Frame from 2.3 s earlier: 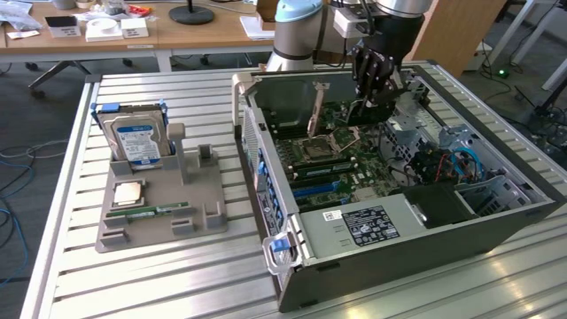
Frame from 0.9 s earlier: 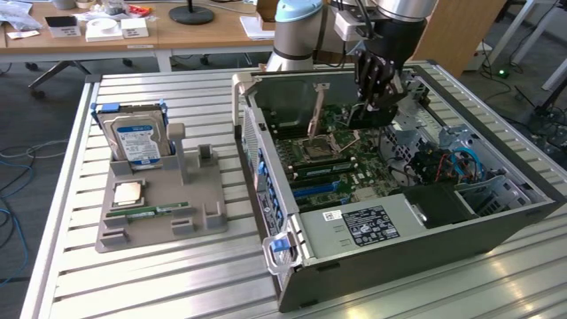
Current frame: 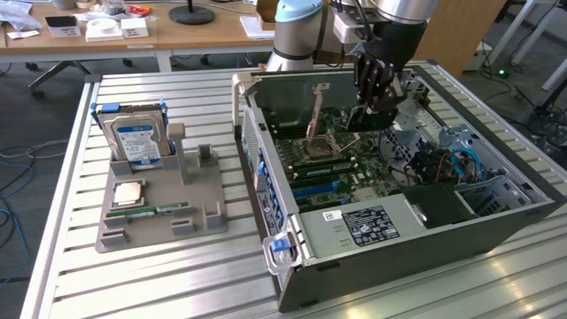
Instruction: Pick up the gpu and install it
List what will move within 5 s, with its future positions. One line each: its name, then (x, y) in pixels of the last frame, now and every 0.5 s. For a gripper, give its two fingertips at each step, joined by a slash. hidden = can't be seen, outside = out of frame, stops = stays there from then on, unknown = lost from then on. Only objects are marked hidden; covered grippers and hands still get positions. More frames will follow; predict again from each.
graphics card with metal bracket: (354, 115) (352, 116) (351, 117) (351, 117) (351, 117) (351, 118) (352, 119) (352, 122) (352, 125) (352, 127) (352, 129)
gripper: (360, 111)/(364, 118) (357, 112)/(360, 118) (357, 112)/(360, 118) (357, 112)/(360, 118) (356, 112)/(360, 118) (357, 113)/(360, 119) (358, 116)/(362, 122) (360, 118)/(364, 125) (359, 121)/(363, 128) stops

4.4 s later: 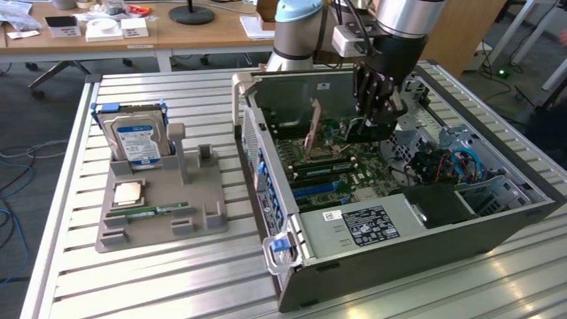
graphics card with metal bracket: (353, 127) (352, 129) (351, 131) (351, 133) (350, 135) (349, 136) (348, 136) (347, 137) stops
gripper: (359, 123)/(363, 129) (358, 123)/(362, 130) (358, 126)/(361, 132) (357, 129)/(360, 135) (356, 131)/(359, 138) (355, 133)/(358, 139) (355, 133)/(358, 139) (355, 133)/(358, 139) (353, 133)/(357, 140) (348, 134)/(351, 141) (346, 134)/(349, 141)

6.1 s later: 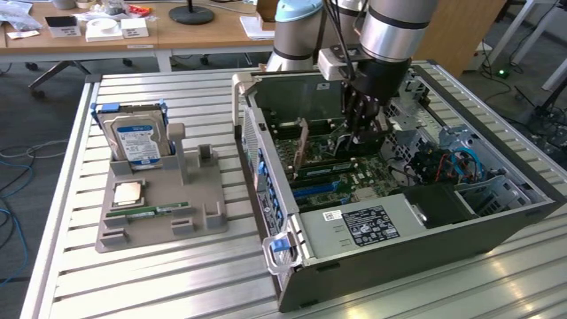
graphics card with metal bracket: (342, 144) (340, 146) (339, 148) (338, 150) (338, 151) stops
gripper: (347, 139)/(351, 145) (345, 140)/(349, 147) (343, 142)/(347, 149) (342, 144)/(345, 151) (342, 144)/(345, 151) (341, 146)/(344, 153) stops

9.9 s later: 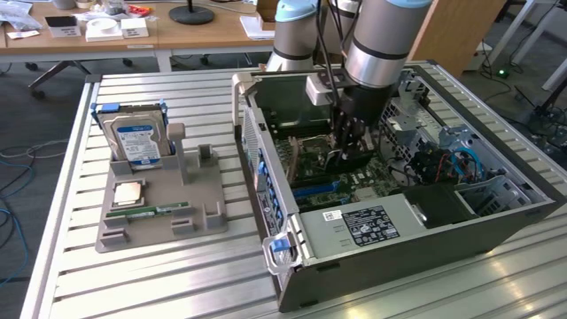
graphics card with metal bracket: (332, 159) (330, 164) (328, 167) (327, 168) (326, 169) (326, 170) (324, 171) (324, 172) stops
gripper: (337, 153)/(340, 160) (337, 156)/(340, 162) (333, 160)/(336, 167) (332, 162)/(335, 168) (331, 162)/(335, 169) (330, 162)/(333, 169) (330, 163)/(333, 170) (328, 165)/(331, 172) stops

